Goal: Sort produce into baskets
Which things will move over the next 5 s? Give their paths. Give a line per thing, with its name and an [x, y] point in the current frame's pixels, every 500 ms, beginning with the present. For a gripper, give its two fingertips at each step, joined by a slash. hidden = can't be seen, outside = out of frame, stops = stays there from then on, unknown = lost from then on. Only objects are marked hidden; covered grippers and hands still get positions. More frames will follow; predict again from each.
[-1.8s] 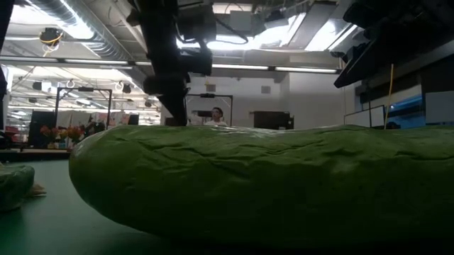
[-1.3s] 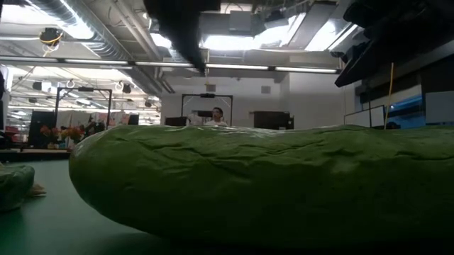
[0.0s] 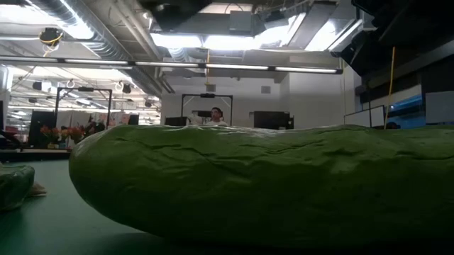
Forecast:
dark green cucumber: [273, 186] [273, 186] [266, 178] [255, 188] [258, 121] [261, 54] [228, 40] [241, 48] [246, 92] [240, 126] [238, 132]
robot's left gripper: outside [208, 97]/[180, 35] [169, 151]/[110, 109] [161, 181]/[88, 152] [149, 192]/[106, 169] [179, 63]/[165, 32] [185, 43]/[191, 39] [226, 58]/[233, 56] [240, 103]/[248, 102] [233, 126]/[241, 124] [231, 129]/[239, 126]
robot's right gripper: [384, 37]/[357, 60] [383, 37]/[356, 60] [377, 42]/[353, 64] [378, 71]/[354, 89] [378, 81]/[355, 98] [379, 81]/[356, 99] [382, 79]/[359, 97] [381, 78]/[358, 97] [378, 77]/[355, 95] stops

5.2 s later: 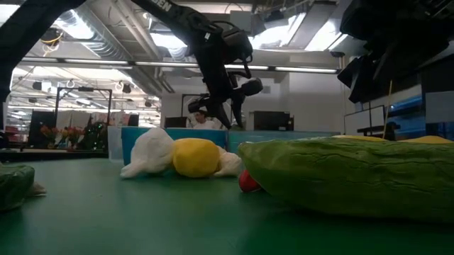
ridged green gourd: [356, 177] [356, 177] [356, 177] [356, 177] [356, 177] [356, 177] [361, 178] [371, 178] [376, 176] [370, 154] [342, 101]
robot's left gripper: [231, 128]/[240, 126] [230, 128]/[242, 126] [241, 120]/[256, 112] [257, 59]/[256, 33] [292, 36]/outside [318, 126]/[335, 77] [294, 154]/[305, 124] [290, 177]/[291, 155] [296, 168]/[297, 162] [278, 162]/[278, 160] [270, 78]/[270, 75]

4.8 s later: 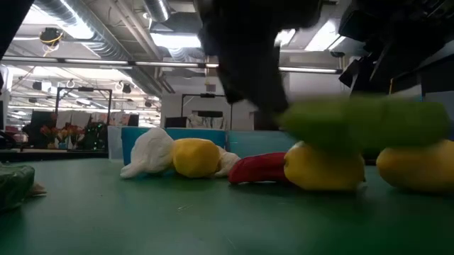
ridged green gourd: [363, 124] [309, 67] [283, 85] [257, 103] [249, 109] [253, 107] hidden hidden hidden hidden hidden
robot's left gripper: [279, 111]/[279, 109] [250, 64]/[250, 62] [244, 94]/[244, 94] [238, 107]/[239, 107] [234, 111]/[235, 110] [241, 112]/[242, 112] [236, 124]/[244, 123] [236, 99]/[243, 98] [236, 61]/[239, 52] [172, 107]/[169, 105] [153, 119]/[146, 122]
robot's right gripper: [374, 77]/[354, 96] [380, 52]/[360, 73] [367, 54]/[354, 70] [367, 55]/[354, 71] [365, 56]/[352, 71] [365, 56]/[352, 71] [367, 56]/[354, 71] [365, 55]/[352, 70] [358, 41]/[346, 59] [361, 45]/[348, 62] [361, 45]/[348, 62]

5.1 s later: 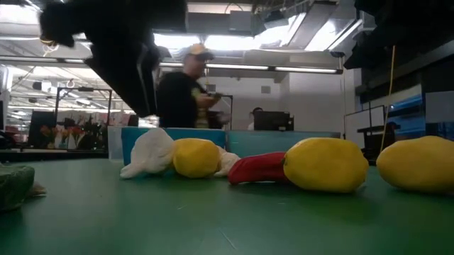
white garlic bulb: [150, 154] [150, 154] [150, 154] [150, 154] [150, 154] [151, 153] [155, 152] [173, 64] [159, 49] [150, 90] [142, 122]
robot's left gripper: [153, 115]/[146, 118] [162, 116]/[156, 120] [185, 28]/[183, 18] [158, 84]/[152, 72] [159, 127]/[149, 128] [156, 158]/[144, 163] [156, 158]/[150, 160] [173, 69]/[173, 57] [157, 55]/[166, 52] [146, 94]/[157, 95] [142, 123]/[152, 125]
robot's right gripper: [361, 45]/[348, 62] [360, 45]/[347, 61] [384, 4]/[362, 25] [392, 17]/[372, 38] [389, 15]/[371, 36] [389, 15]/[371, 36] [389, 16]/[371, 37] [387, 18]/[369, 38] [384, 20]/[367, 39] stops

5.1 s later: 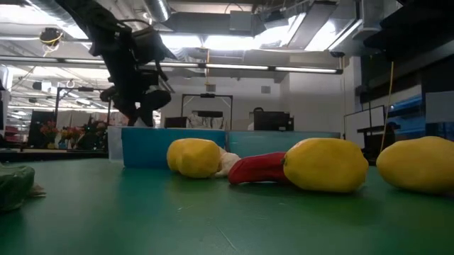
beige garlic bulb: [13, 181] [13, 181] [13, 181] [13, 181] [13, 181] [14, 181] [15, 180] [17, 180] [33, 158] [69, 105] [133, 56]
robot's left gripper: [141, 125]/[151, 127] [143, 126]/[156, 128] [182, 76]/[181, 63] [110, 76]/[82, 36] [36, 129]/outside outside outside outside outside [45, 133]/[19, 115] [147, 59]/[154, 52]
robot's right gripper: [384, 20]/[367, 40] [385, 25]/[369, 44] [385, 25]/[369, 44] [385, 25]/[369, 44] [385, 25]/[369, 44] [386, 26]/[370, 45] [386, 27]/[370, 46] stops

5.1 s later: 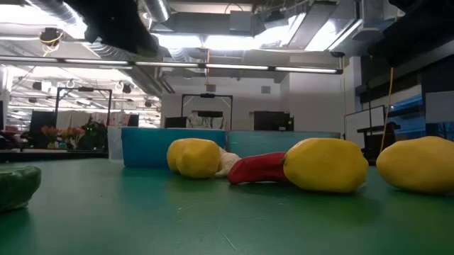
beige garlic bulb: [147, 46] [140, 82] [133, 114] hidden hidden hidden hidden hidden hidden hidden hidden
robot's left gripper: [150, 56]/[158, 52] [144, 91]/[153, 92] [134, 119]/[143, 120] [144, 118]/[154, 117] [187, 61]/[181, 44] [208, 87]/[201, 79] [224, 113]/[225, 116] [211, 102]/[226, 102] [200, 136]/[222, 137] [194, 152]/[216, 155] [195, 160]/[214, 158]

